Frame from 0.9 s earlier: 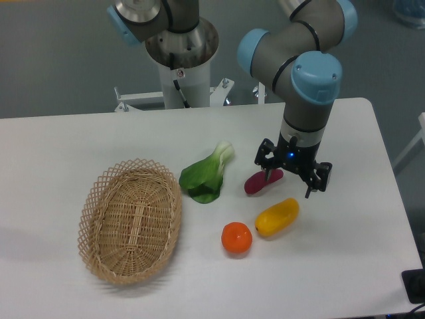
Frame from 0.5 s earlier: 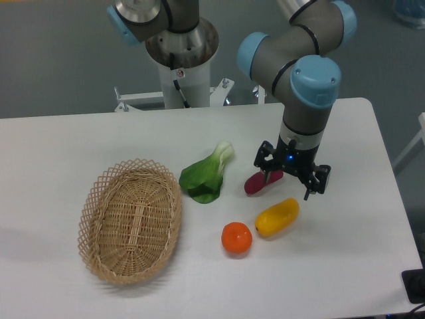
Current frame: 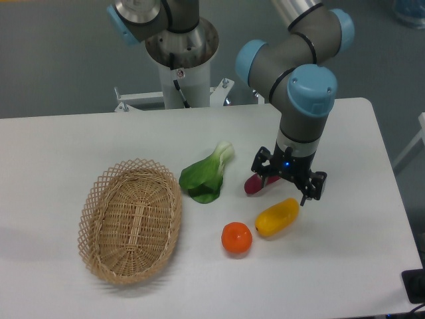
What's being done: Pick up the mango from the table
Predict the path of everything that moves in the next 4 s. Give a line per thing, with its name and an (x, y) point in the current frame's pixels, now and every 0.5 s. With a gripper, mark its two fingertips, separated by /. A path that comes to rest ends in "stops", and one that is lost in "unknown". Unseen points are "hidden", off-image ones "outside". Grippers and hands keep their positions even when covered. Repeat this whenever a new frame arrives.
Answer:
yellow mango: (277, 217) (277, 217) (277, 217) (277, 217) (277, 217) (277, 217) (281, 219) (269, 220) (252, 221)
gripper: (295, 200)/(260, 184) (288, 212)/(258, 191) (287, 225)/(259, 204) (285, 224)/(259, 202) (280, 227)/(255, 208) (272, 226)/(258, 215) (284, 223)/(268, 214) (275, 222)/(255, 215) (249, 222)/(227, 216)

